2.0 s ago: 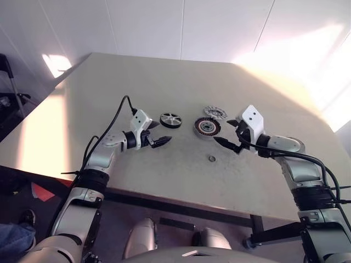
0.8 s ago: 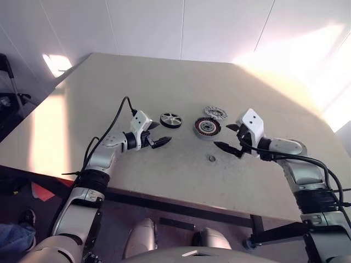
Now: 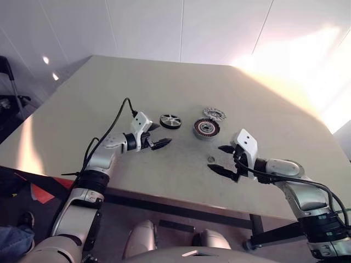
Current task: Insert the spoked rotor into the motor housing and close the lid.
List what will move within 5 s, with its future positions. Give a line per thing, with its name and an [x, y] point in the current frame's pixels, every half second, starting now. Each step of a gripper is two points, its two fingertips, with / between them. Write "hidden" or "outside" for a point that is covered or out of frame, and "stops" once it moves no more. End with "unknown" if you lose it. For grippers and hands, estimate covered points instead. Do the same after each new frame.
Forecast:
small metal ring: [212, 159] [212, 159] [216, 154] [236, 146] [239, 144] [239, 144] [239, 144] [239, 144] [239, 144] hidden hidden
motor housing with copper coils: [207, 129] [207, 129] [207, 129] [207, 129] [207, 129] [206, 128] [208, 127] [209, 129] [205, 133] [199, 145] [194, 142]
round grey lid: [215, 113] [215, 113] [215, 113] [215, 113] [215, 113] [214, 113] [218, 113] [222, 116] [218, 121] [212, 130] [213, 129]
right gripper: [207, 165]/[218, 147] [209, 161]/[215, 152] [213, 156]/[216, 152] [233, 148]/[238, 142] [228, 144]/[234, 135] [221, 142]/[224, 129] [214, 138]/[217, 124] [212, 140]/[215, 126] [209, 145]/[212, 131] [207, 156]/[210, 139] [207, 151]/[207, 138]

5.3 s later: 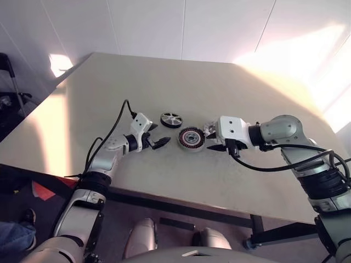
small metal ring: hidden hidden hidden [239, 144] [239, 144] [239, 143] [237, 142] [222, 136] [195, 133] [189, 138] [186, 140]
round grey lid: [213, 129] [210, 128] [210, 128] [210, 129] [210, 129] [209, 129] [208, 129] [206, 129] [206, 129] hidden hidden
right gripper: [206, 148]/[206, 138] [207, 143]/[209, 133] [224, 142]/[228, 134] [239, 143]/[245, 138] [237, 144]/[243, 139] [234, 146]/[243, 138] [232, 146]/[240, 139] [220, 138]/[224, 134] [193, 135]/[196, 130] [186, 140]/[190, 135] [184, 143]/[188, 136]

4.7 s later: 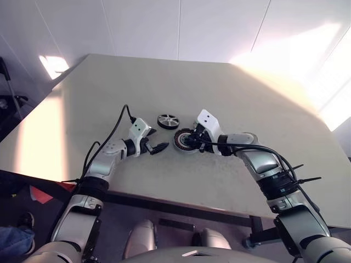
spoked rotor: [168, 122] [168, 122] [168, 122] [168, 122] [168, 122] [168, 122] [168, 122] [168, 122] [170, 122] [168, 116] [169, 114]
left gripper: [169, 144]/[157, 130] [169, 144]/[157, 130] [169, 144]/[157, 130] [169, 144]/[157, 130] [169, 144]/[157, 130] [169, 144]/[157, 130] [169, 144]/[157, 130] [167, 134]/[154, 125] [171, 116]/[164, 120] [167, 109]/[164, 115] [166, 105]/[165, 110]
right gripper: [184, 142]/[188, 138] [183, 143]/[187, 136] [183, 142]/[186, 137] [183, 140]/[186, 137] [185, 134]/[188, 132] [186, 137]/[189, 135] [186, 136]/[189, 134] [192, 122]/[195, 119] [194, 115]/[197, 113] [200, 116]/[203, 114] [210, 114]/[213, 112]

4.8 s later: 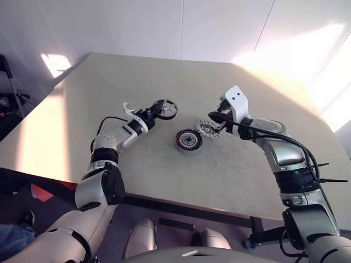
spoked rotor: [165, 109] [175, 121] [186, 134] [190, 139] stops
left gripper: [163, 102]/[162, 107] [171, 108]/[169, 114] [179, 114]/[176, 121] [173, 115]/[170, 120] [165, 114]/[161, 118] [167, 116]/[163, 120] [163, 118]/[160, 122] [165, 121]/[162, 125] stops
right gripper: [208, 115]/[211, 113] [214, 113]/[217, 111] [220, 111]/[223, 110] [209, 119]/[212, 118] [195, 131]/[198, 129] [195, 120]/[197, 118] [188, 140]/[191, 138] [191, 122]/[194, 119] [191, 125]/[194, 123] [196, 122]/[198, 119] [208, 129]/[210, 122]

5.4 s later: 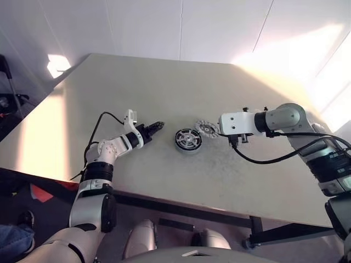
motor housing with copper coils: [188, 141] [187, 141] [186, 140] [187, 138] [189, 136] [186, 142] [184, 146] stops
round grey lid: [207, 129] [206, 129] [205, 128] [208, 133] [215, 154] [210, 164] [213, 163] [212, 155] [210, 148] stops
spoked rotor: [188, 140] [187, 139] [186, 138] [187, 136] [190, 134] [187, 140] [185, 144] stops
left gripper: [165, 123]/[162, 127] [163, 124]/[160, 128] [161, 126]/[158, 130] [160, 127]/[157, 131] [160, 128]/[158, 131] [161, 128]/[158, 132] [160, 128]/[157, 133] [160, 128]/[157, 133] [160, 128]/[157, 133] [162, 129]/[159, 133] [165, 132]/[163, 136]
right gripper: [218, 134]/[219, 124] [211, 136]/[211, 128] [201, 138]/[204, 131] [194, 140]/[198, 135] [193, 145]/[196, 141] [189, 151]/[192, 147] [193, 155]/[195, 150] [193, 150]/[195, 145] [192, 140]/[193, 137] [207, 135]/[207, 134] [225, 142]/[229, 148]

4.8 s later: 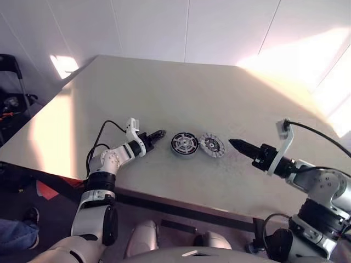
round grey lid: [212, 145] [209, 146] [207, 144] [206, 140] [187, 139] [180, 143] stops
left gripper: [166, 131]/[163, 135] [164, 133]/[161, 137] [163, 132]/[161, 136] [163, 131]/[160, 135] [162, 130]/[160, 133] [160, 128]/[157, 131] stops
right gripper: [229, 140]/[231, 142] [220, 145]/[226, 157] [210, 136]/[217, 152] [203, 124]/[208, 142] [178, 112]/[192, 127] [178, 129]/[193, 123] [175, 142]/[188, 128] [175, 145]/[186, 130] [174, 148]/[184, 133] stops

